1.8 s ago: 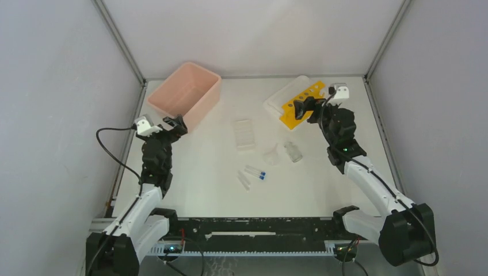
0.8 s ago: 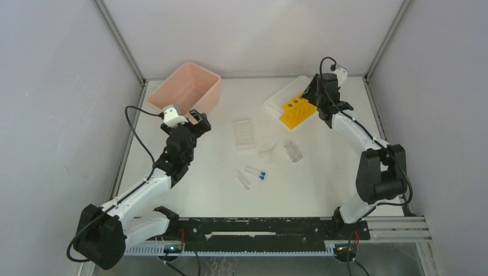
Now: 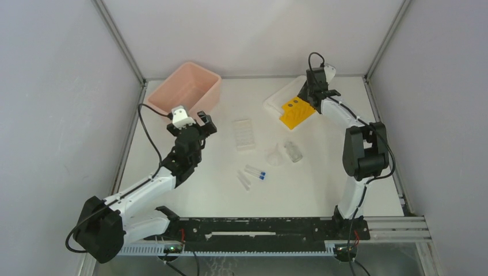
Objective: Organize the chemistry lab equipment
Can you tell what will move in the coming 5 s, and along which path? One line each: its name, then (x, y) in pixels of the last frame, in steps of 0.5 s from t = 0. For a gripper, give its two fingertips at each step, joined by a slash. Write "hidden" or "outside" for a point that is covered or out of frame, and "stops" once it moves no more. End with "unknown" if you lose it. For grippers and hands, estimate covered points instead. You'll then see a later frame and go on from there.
yellow test tube rack: (303, 105) (303, 105) (302, 105) (301, 104) (301, 103) (292, 97) (283, 91) (242, 116) (216, 140) (214, 150) (216, 154)
robot's left gripper: (188, 123)/(208, 116) (189, 122)/(208, 115) (190, 121)/(209, 113) (191, 121)/(209, 113) (191, 121)/(210, 113) (190, 123)/(208, 115) (182, 125)/(201, 116) (163, 131)/(182, 117) (147, 143)/(163, 124) (148, 143)/(164, 125) (144, 143)/(159, 124)
robot's right gripper: (303, 94)/(309, 97) (301, 93)/(308, 97) (302, 95)/(308, 98) (303, 95)/(304, 96) (304, 94)/(304, 94) (302, 90)/(302, 90) (288, 85)/(288, 85) (238, 112)/(238, 112) (214, 138)/(214, 138) (213, 145)/(213, 145) (214, 150)/(217, 150)

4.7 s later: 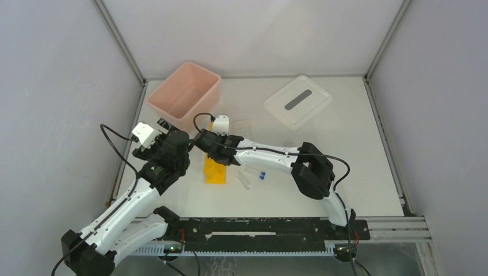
pink plastic bin: (186, 96) (186, 96) (186, 96) (186, 96) (186, 96) (185, 97) (189, 92) (190, 77) (218, 65) (261, 73) (296, 88)
robot's left gripper: (146, 143)/(161, 124) (145, 142)/(159, 123) (146, 136)/(159, 117) (150, 125)/(159, 107) (157, 121)/(165, 106) (162, 115)/(163, 114) (163, 106)/(164, 105) (160, 93)/(161, 92) (180, 73)/(181, 73) (224, 69)/(225, 69) (265, 73)/(266, 73)
robot's right gripper: (216, 149)/(216, 149) (209, 150)/(221, 149) (211, 141)/(224, 141) (223, 131)/(235, 131) (234, 127)/(245, 127) (238, 127)/(249, 128) (243, 123)/(254, 124) (257, 118)/(268, 119) (286, 103)/(297, 107) (306, 99)/(316, 105) (323, 95)/(332, 102)

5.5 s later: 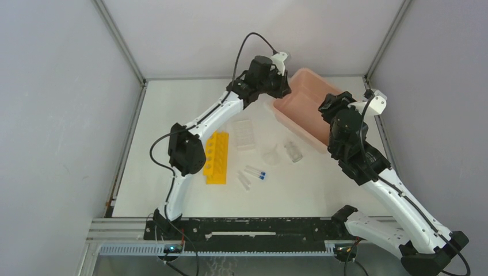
pink plastic bin: (313, 109) (306, 107) (300, 105) (296, 103) (295, 101) (294, 98) (292, 98) (289, 97) (288, 96) stops
robot's left gripper: (289, 89)/(290, 90) (288, 90)/(289, 90) (275, 91)/(276, 91) (270, 94)/(271, 94) (265, 93)/(266, 93) (263, 93)/(264, 92) (261, 92)/(262, 92) (259, 91)/(260, 91) (257, 90)/(258, 90) stops
robot's right gripper: (330, 95)/(339, 102) (329, 95)/(339, 102) (316, 99)/(327, 105) (296, 122)/(307, 123) (287, 138)/(299, 137) (286, 138)/(298, 137) (285, 142)/(298, 140) (285, 147)/(300, 144) (284, 147)/(298, 144) (286, 153)/(301, 150) (289, 161)/(303, 158)

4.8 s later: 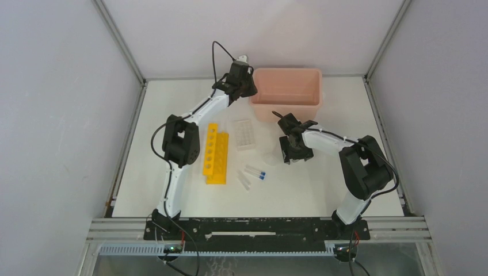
pink plastic bin: (286, 95) (286, 95) (286, 95) (284, 97) (283, 99) (292, 111) stops
small glass bottle: (293, 151) (293, 151) (292, 151) hidden hidden hidden hidden (286, 114) (286, 116) hidden hidden
robot's left gripper: (254, 90)/(255, 90) (254, 90)/(255, 90) (254, 90)/(255, 90) (253, 91)/(254, 91) (252, 95)/(253, 95) (261, 100)/(261, 100) stops
robot's right gripper: (290, 163)/(304, 160) (288, 158)/(302, 155) (289, 157)/(298, 155) (287, 153)/(297, 151) (286, 135)/(297, 134) (286, 116)/(297, 115) (285, 112)/(295, 110) (282, 114)/(292, 113) (283, 116)/(293, 115) (282, 106)/(295, 105) (275, 108)/(290, 105)

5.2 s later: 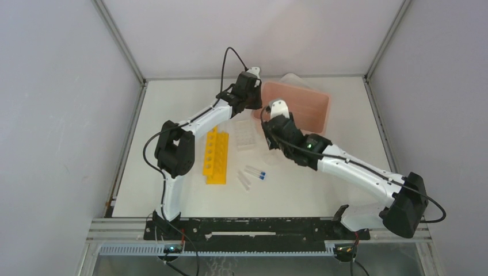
clear plastic funnel: (271, 156) hidden hidden hidden hidden hidden hidden hidden hidden hidden (299, 123)
robot's right gripper: (271, 136)/(285, 131) (272, 156)/(283, 149) (268, 157)/(278, 150) (270, 155)/(278, 150) (274, 153)/(274, 153) (270, 145)/(270, 145) (293, 104)/(293, 104) (290, 113)/(290, 113) (293, 117)/(303, 115) (296, 98)/(308, 98) (305, 99)/(316, 100)

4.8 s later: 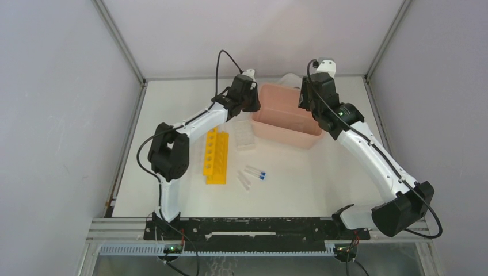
pink plastic bin: (289, 115) (284, 105) (270, 96) (257, 86) (248, 83) (243, 81) (240, 80) (238, 79) (237, 77) (235, 78) (231, 82)
white lid with grey handle: (288, 100) (288, 100) (288, 100) (288, 101) (287, 101) (286, 101) (286, 101) (284, 102) (287, 105) (293, 108) (292, 111)
robot's left gripper: (258, 105)/(259, 105) (251, 98)/(253, 97) (241, 90)/(242, 90) (223, 85)/(224, 84) (216, 84)/(217, 83) (210, 84)/(211, 84) (207, 83)/(208, 83) (205, 82)/(206, 82) (205, 82)/(205, 81) (203, 82)/(204, 82) (200, 87)/(201, 86)
robot's right gripper: (304, 97)/(315, 97) (314, 100)/(325, 103) (328, 92)/(337, 96) (311, 99)/(319, 103) (296, 98)/(303, 102) (296, 110)/(302, 114) (295, 115)/(300, 118) (298, 116)/(299, 117) (301, 120)/(301, 120) (311, 122)/(311, 122) (318, 115)/(318, 115)

